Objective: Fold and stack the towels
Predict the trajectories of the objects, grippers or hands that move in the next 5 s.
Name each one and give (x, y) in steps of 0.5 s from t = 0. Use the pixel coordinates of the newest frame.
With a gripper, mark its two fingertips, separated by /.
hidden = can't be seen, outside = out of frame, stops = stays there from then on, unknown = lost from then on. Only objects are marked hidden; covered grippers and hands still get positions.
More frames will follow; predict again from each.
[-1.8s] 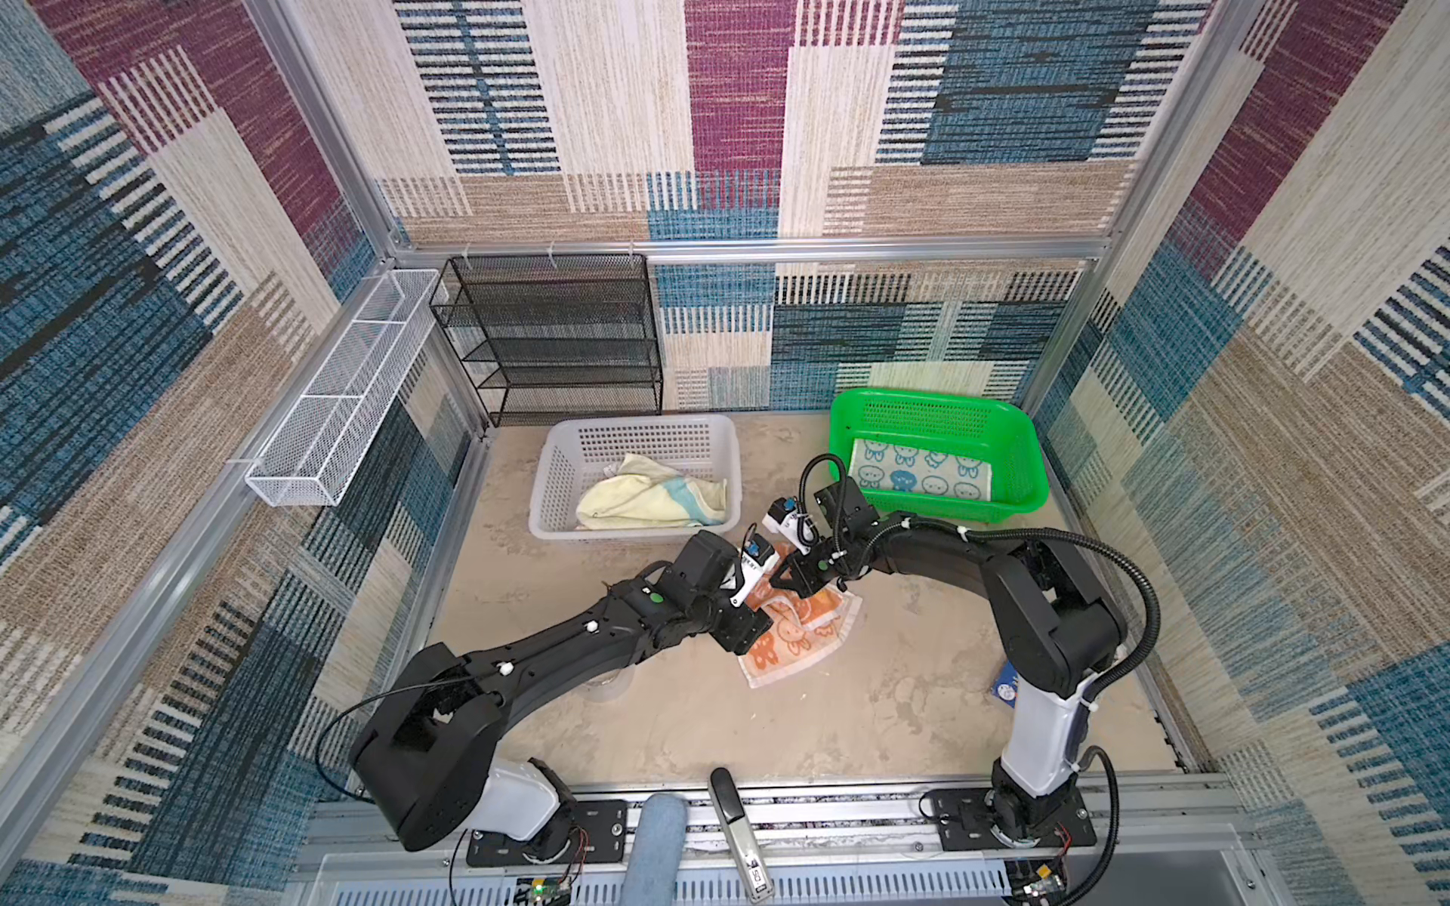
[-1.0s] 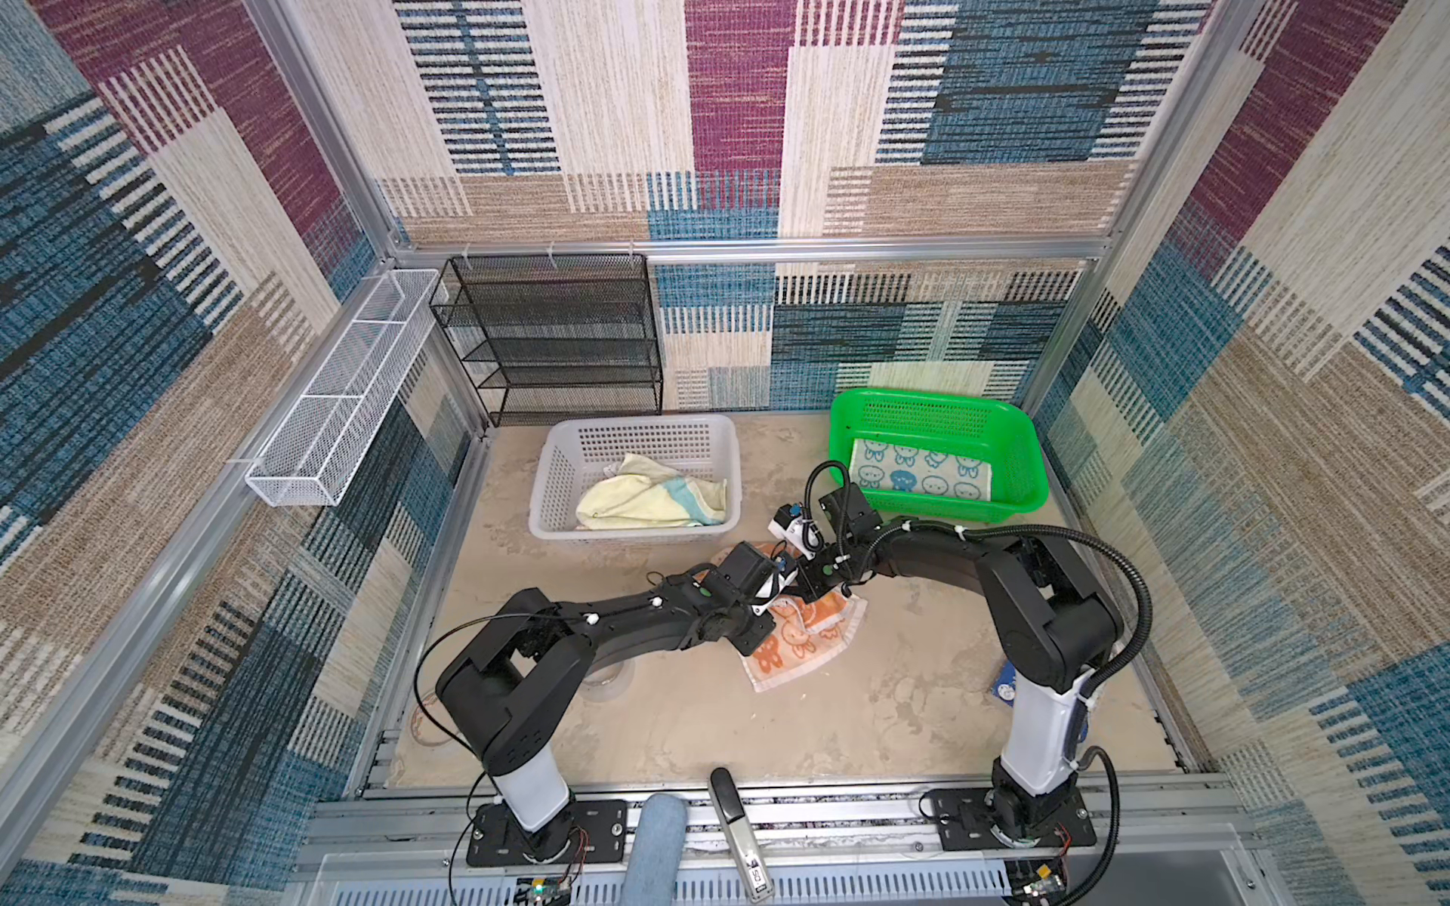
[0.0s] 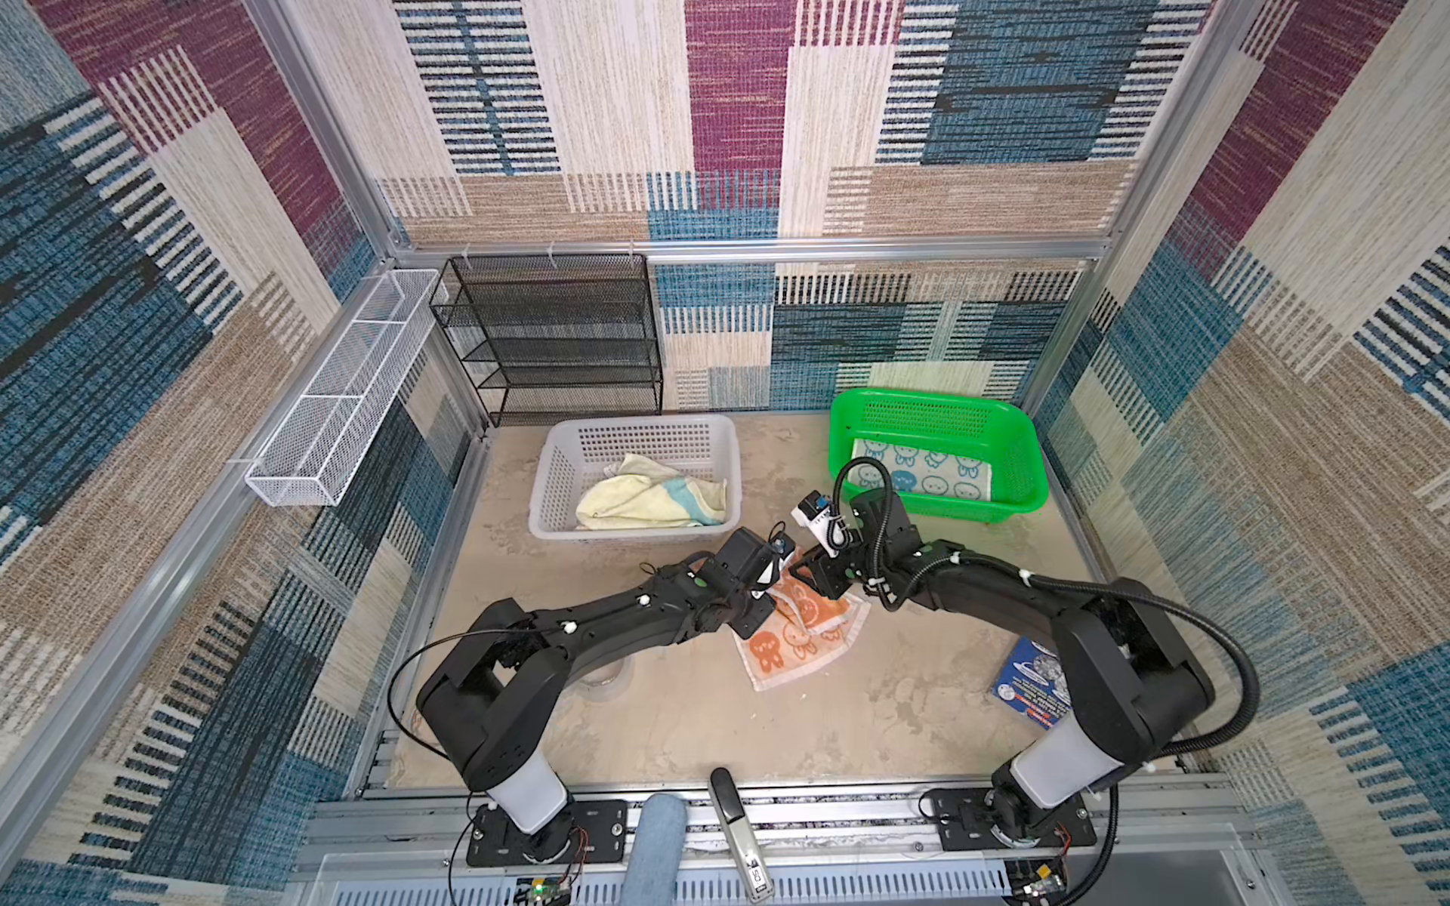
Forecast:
orange rabbit-print towel: (791, 621) (785, 619) (780, 617) (776, 609) (794, 584) (818, 556) (813, 540) (791, 553) (791, 578) (813, 599) (809, 616)
robot's left gripper: (753, 596)/(754, 597) (760, 563)/(761, 564) (741, 548)/(742, 549) (704, 538)/(705, 539) (699, 539)/(700, 539) (736, 468)/(737, 468) (731, 451)/(733, 452) (698, 470)/(700, 472) (721, 455)/(722, 455) (778, 471)/(778, 472) (776, 482)/(777, 483)
robot's right gripper: (791, 570)/(805, 558) (804, 578)/(822, 553) (794, 596)/(810, 573) (814, 595)/(829, 579) (819, 574)/(820, 572) (877, 460)/(878, 459) (915, 461)/(917, 460) (909, 490)/(910, 488) (903, 500)/(904, 498) (909, 524)/(911, 523) (883, 550)/(885, 550)

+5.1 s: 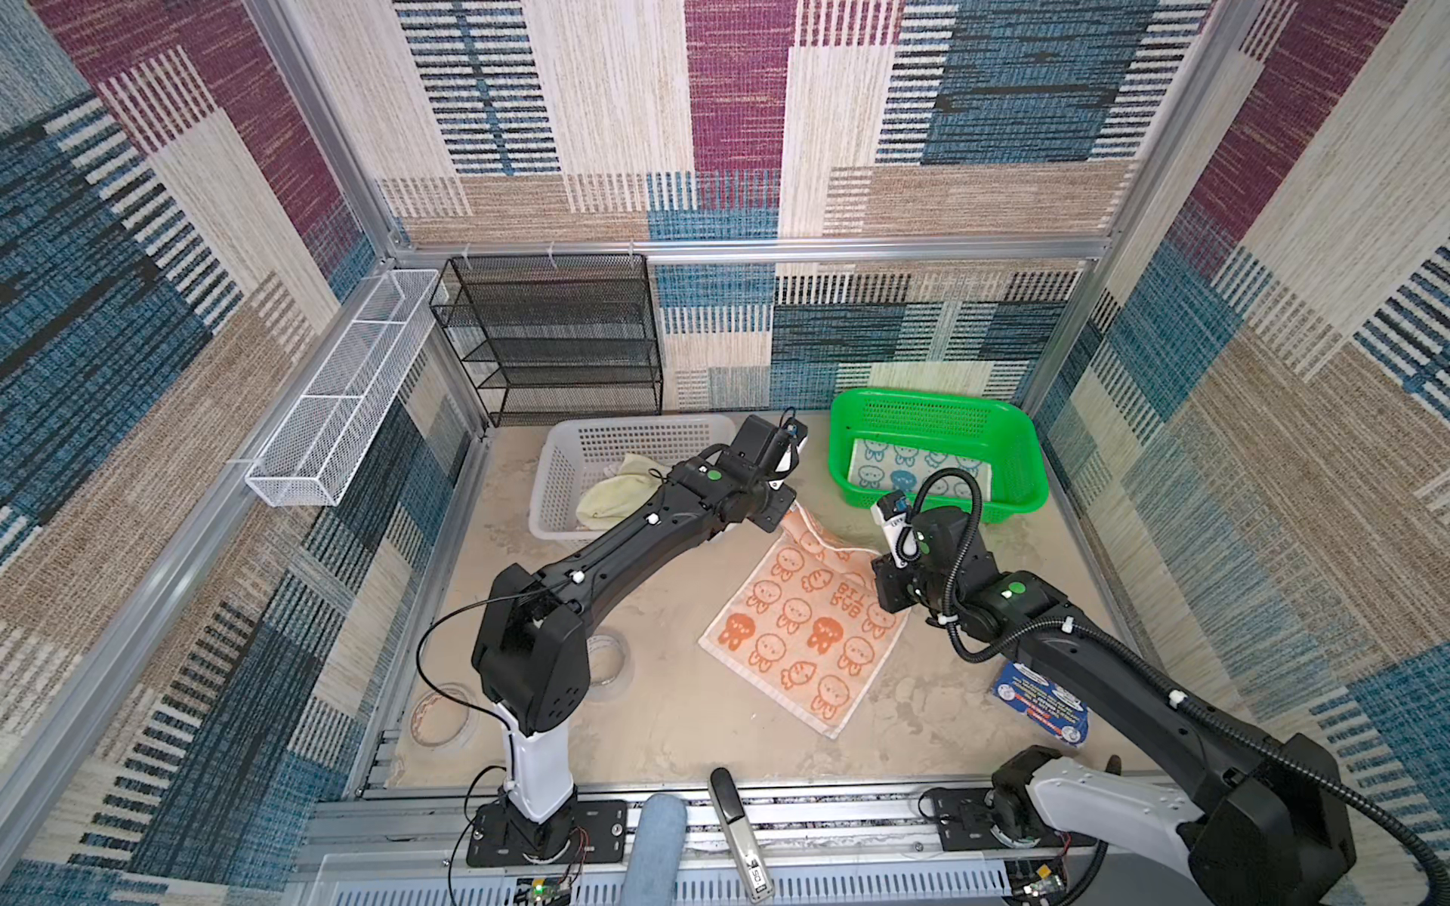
robot's left gripper: (769, 493)/(770, 494) (754, 507)/(755, 507) (736, 553)/(737, 554) (734, 565)/(735, 565) (729, 589)/(730, 590) (714, 592)/(731, 604) (719, 568)/(744, 585) (768, 513)/(795, 531) (771, 508)/(798, 526) (757, 507)/(785, 522) (758, 502)/(786, 516)
robot's right gripper: (873, 565)/(875, 565) (851, 595)/(853, 594) (824, 643)/(825, 642) (825, 664)/(826, 663) (822, 704)/(823, 703) (813, 709)/(824, 701) (811, 662)/(830, 656) (871, 629)/(892, 639) (881, 632)/(897, 641) (885, 621)/(892, 625) (902, 577)/(904, 577)

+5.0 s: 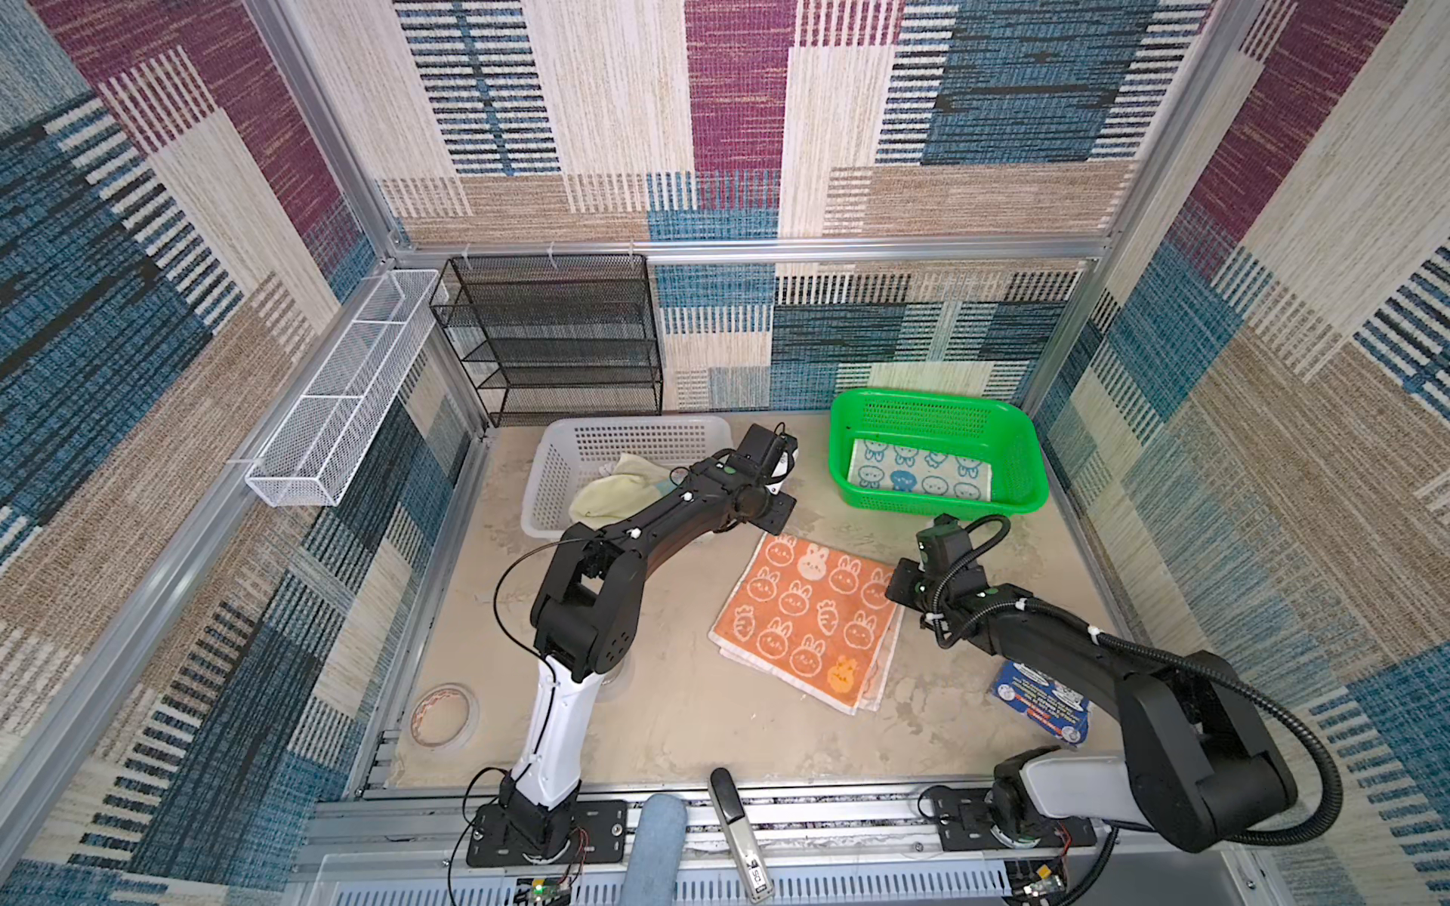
orange rabbit-print towel: (809, 618) (818, 614) (818, 614) (817, 609) (815, 598) stops
robot's left gripper: (758, 502)/(786, 516) (763, 512)/(790, 521) (770, 533)/(780, 535) (774, 528)/(775, 528) (770, 492)/(772, 492) (759, 518)/(760, 519) (749, 554)/(750, 555) (723, 580)/(751, 587) (738, 556)/(766, 563) (757, 586)/(783, 594) (756, 592)/(781, 600)
robot's right gripper: (901, 578)/(902, 579) (902, 572)/(904, 572) (902, 569)/(903, 569) (903, 561)/(904, 562) (907, 530)/(908, 530) (895, 578)/(896, 578) (884, 621)/(885, 621) (871, 644)/(888, 650) (879, 613)/(908, 627) (876, 617)/(896, 627) (860, 606)/(868, 609)

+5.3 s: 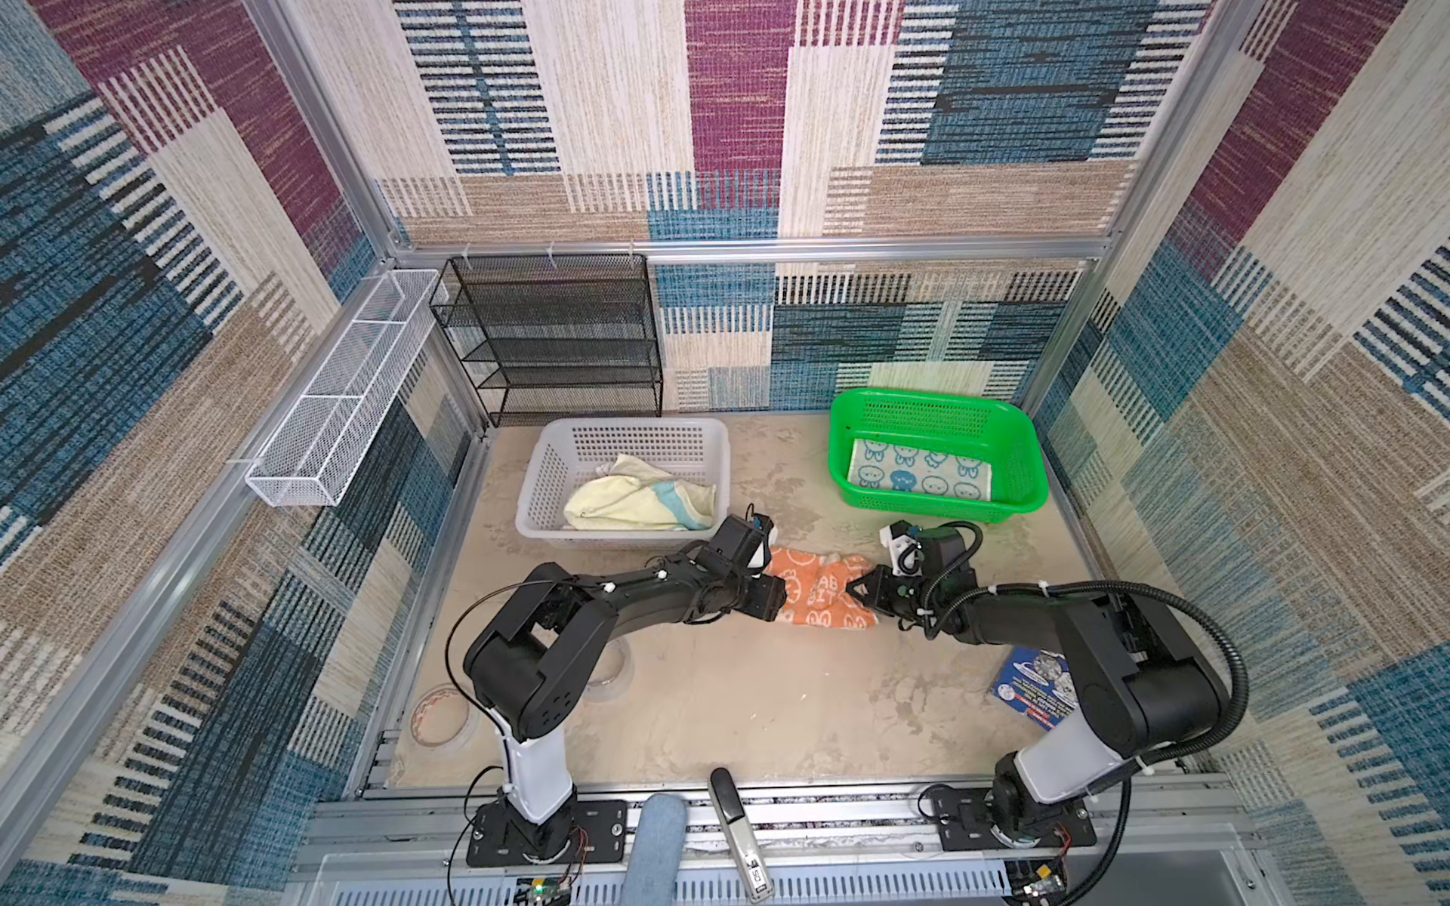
orange rabbit-print towel: (818, 589) (801, 512) (809, 442) (869, 436) (906, 459) (915, 469) stops
robot's left gripper: (752, 587)/(784, 598) (752, 562)/(799, 582) (751, 563)/(797, 584) (744, 564)/(790, 586) (742, 560)/(788, 581) (732, 556)/(782, 577) (705, 534)/(759, 550) (647, 490)/(701, 495) (658, 497)/(697, 499) (674, 503)/(676, 503) (683, 481)/(685, 481)
robot's right gripper: (847, 587)/(849, 587) (829, 492)/(831, 492) (827, 416)/(829, 416) (910, 416)/(912, 417) (955, 462)/(957, 462) (958, 468)/(994, 475) (949, 452)/(1003, 464) (864, 484)/(914, 482) (845, 514)/(893, 510) (845, 521)/(892, 518) (870, 517)/(922, 525)

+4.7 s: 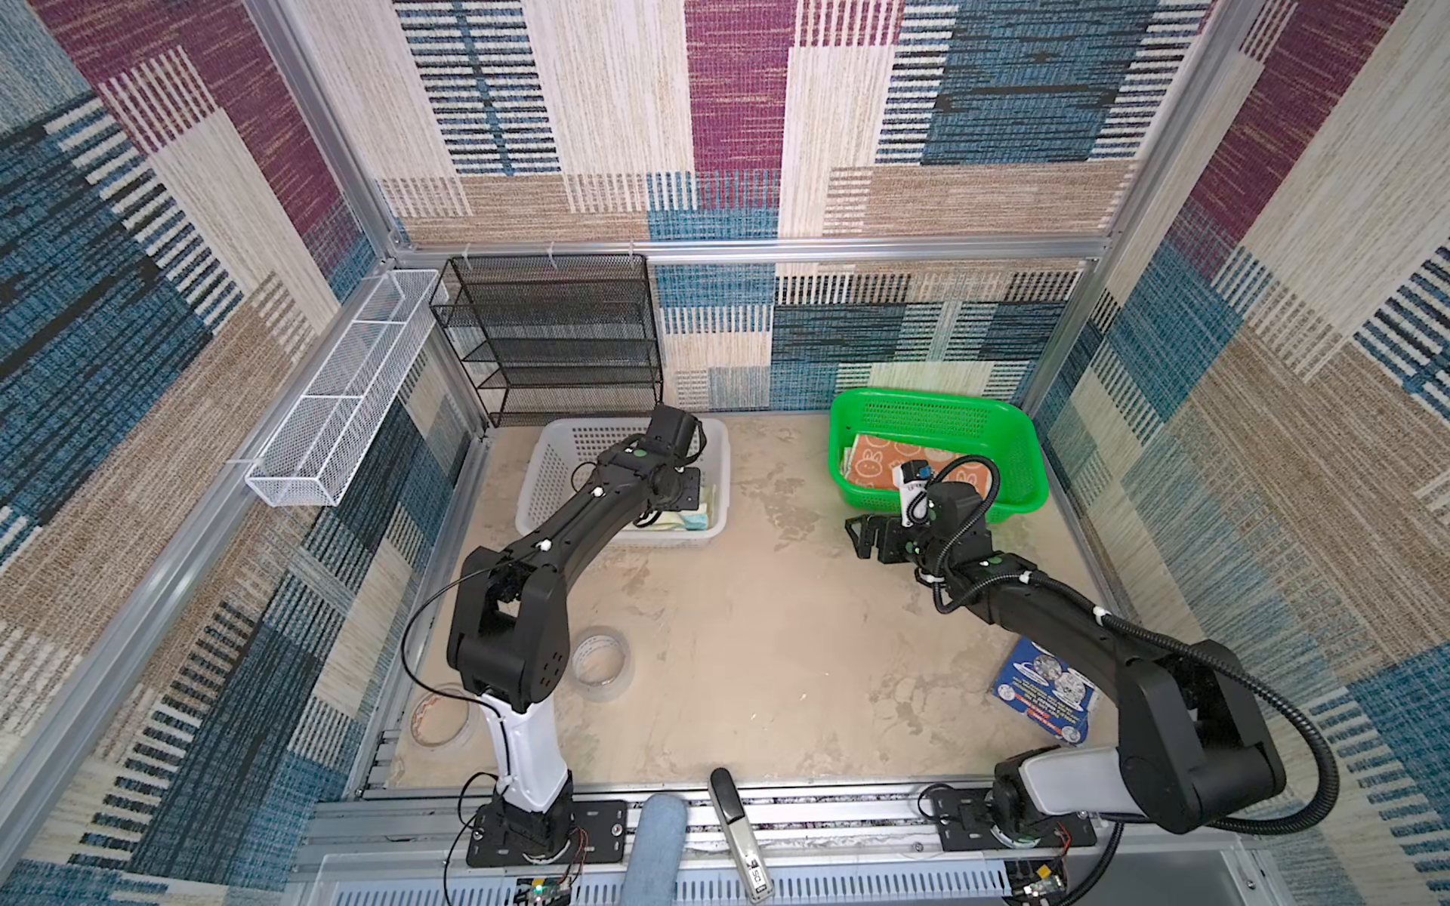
yellow and teal towel: (641, 498) (678, 496) (758, 492) (769, 520) (750, 528) (745, 527) (735, 525) (729, 525) (734, 518) (745, 504) (756, 461)
robot's left gripper: (674, 494)/(676, 494) (705, 472)/(707, 473) (829, 463)/(831, 464) (819, 529)/(820, 530) (802, 553)/(804, 553) (787, 549)/(788, 550) (761, 549)/(762, 549) (734, 563)/(750, 568) (737, 594)/(752, 598) (742, 577)/(744, 577) (719, 430)/(721, 430)
robot's right gripper: (848, 523)/(896, 521) (873, 513)/(924, 524) (872, 522)/(923, 533) (876, 527)/(929, 533) (825, 573)/(864, 557) (808, 574)/(836, 554) (794, 572)/(797, 569) (780, 529)/(781, 527) (777, 512)/(779, 511) (791, 489)/(793, 488) (856, 404)/(858, 403)

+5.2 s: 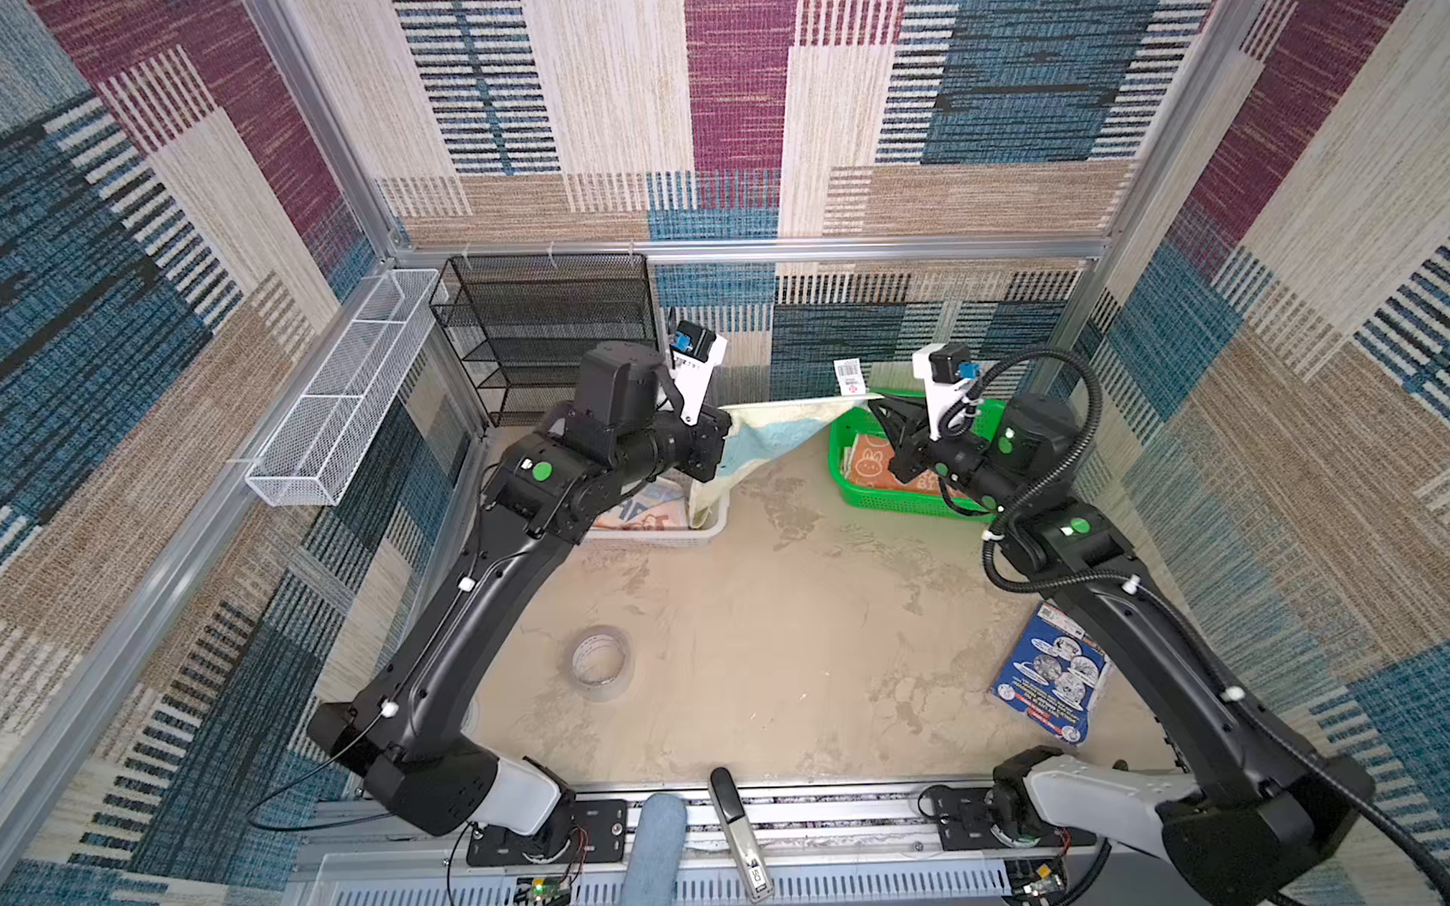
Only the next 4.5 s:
yellow and teal towel: (754, 444) (796, 517) (805, 553) (812, 540) (811, 539) (797, 555) (796, 555) (795, 555) (799, 558) (818, 575)
white plastic basket: (623, 478) (623, 478) (623, 478) (623, 478) (623, 478) (622, 478) (604, 479) (591, 480) stops
robot's left gripper: (723, 417)/(725, 418) (711, 426)/(713, 427) (739, 424)/(741, 425) (779, 431)/(780, 431) (764, 459)/(766, 460) (744, 508)/(745, 509) (724, 519)/(738, 529) (714, 489)/(759, 516) (725, 476)/(771, 501) (738, 471)/(783, 495)
robot's right gripper: (876, 398)/(879, 397) (922, 431)/(924, 429) (927, 443)/(930, 442) (924, 468)/(927, 467) (878, 521)/(880, 521) (841, 578)/(843, 578) (822, 619)/(826, 618) (822, 590)/(847, 586) (814, 612)/(825, 611) (860, 635)/(870, 636)

